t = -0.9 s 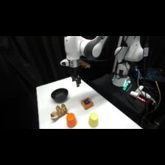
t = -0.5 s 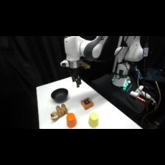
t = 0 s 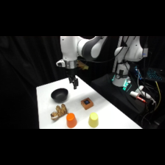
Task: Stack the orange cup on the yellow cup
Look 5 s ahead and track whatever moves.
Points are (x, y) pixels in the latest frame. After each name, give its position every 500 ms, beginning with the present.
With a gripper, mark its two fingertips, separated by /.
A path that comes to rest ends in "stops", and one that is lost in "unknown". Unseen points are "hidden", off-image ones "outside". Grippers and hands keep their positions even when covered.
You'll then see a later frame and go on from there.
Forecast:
orange cup: (71, 120) (71, 120) (71, 120) (71, 120) (71, 120) (71, 120) (71, 120) (74, 114) (78, 109) (82, 108) (88, 110)
gripper: (71, 83)/(75, 88) (65, 87)/(70, 94) (59, 95)/(64, 104) (58, 104)/(64, 114) (63, 110)/(69, 120) (66, 114)/(73, 124) (68, 115)/(73, 123) (70, 113)/(75, 121) (74, 104)/(80, 111) (80, 103)/(88, 110) (88, 107)/(97, 114)

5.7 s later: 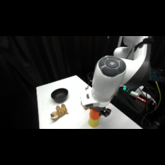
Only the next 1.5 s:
orange cup: (95, 113) (93, 116) (92, 118) (92, 118)
gripper: (91, 108)/(100, 115) (88, 111)/(98, 117) (84, 107)/(95, 115) (80, 100)/(90, 109)

